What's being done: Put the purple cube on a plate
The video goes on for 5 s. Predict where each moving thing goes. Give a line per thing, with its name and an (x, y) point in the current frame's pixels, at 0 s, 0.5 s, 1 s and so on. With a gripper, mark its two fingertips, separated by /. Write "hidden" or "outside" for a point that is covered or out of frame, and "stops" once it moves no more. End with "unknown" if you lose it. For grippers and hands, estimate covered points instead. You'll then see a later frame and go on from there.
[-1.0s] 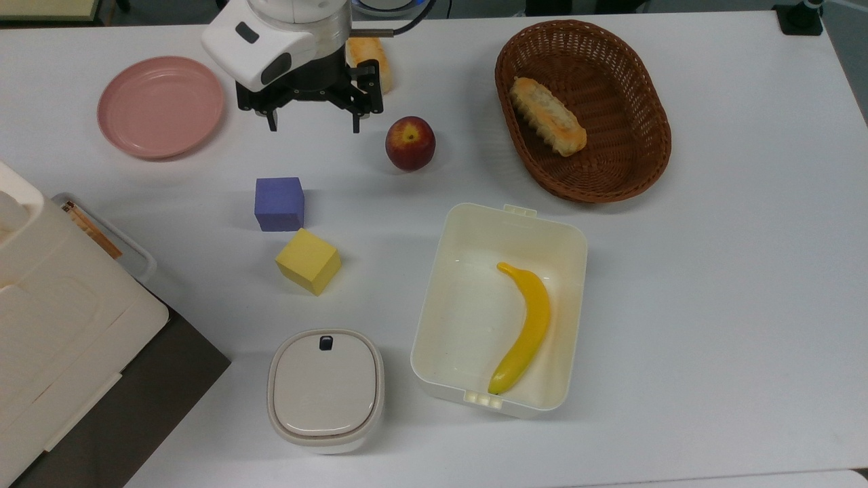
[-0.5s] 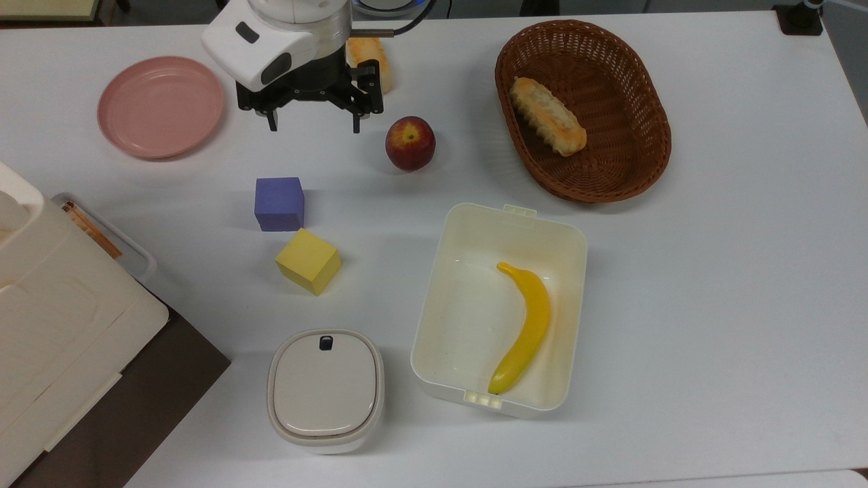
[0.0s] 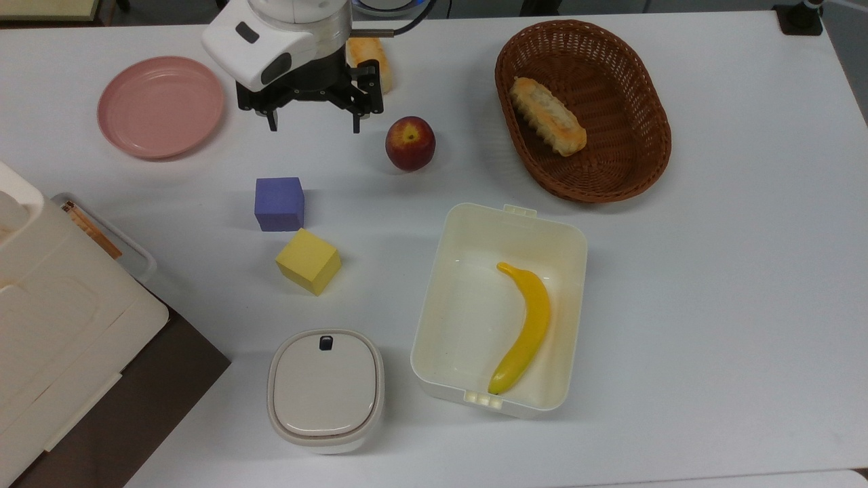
purple cube: (279, 203) (279, 203) (279, 203) (279, 203) (279, 203) (279, 203) (279, 203) (279, 203) (279, 203) (270, 193) (253, 174)
gripper: (276, 122)/(351, 125) (276, 123)/(351, 125) (276, 123)/(351, 125) (279, 123)/(354, 125) (273, 122)/(347, 124) (209, 112)/(282, 120) (219, 144)/(284, 144) (234, 178)/(295, 176) (249, 201)/(308, 199) (259, 211)/(304, 211) (236, 182)/(273, 183)

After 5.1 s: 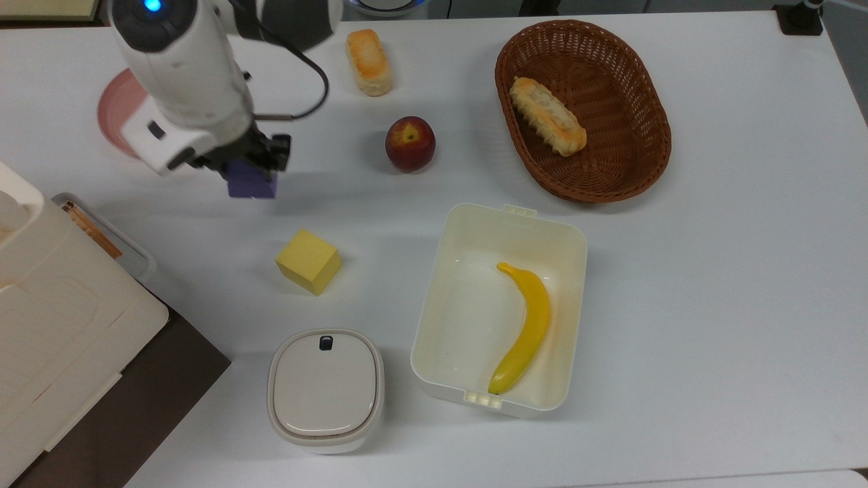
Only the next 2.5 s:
purple cube: (251, 172) (189, 133) (169, 99) (160, 87) (168, 102) (175, 102)
gripper: (230, 175)/(267, 177) (163, 134)/(202, 136) (148, 100)/(186, 100) (138, 90)/(171, 88) (111, 93)/(172, 91) (130, 107)/(200, 107)

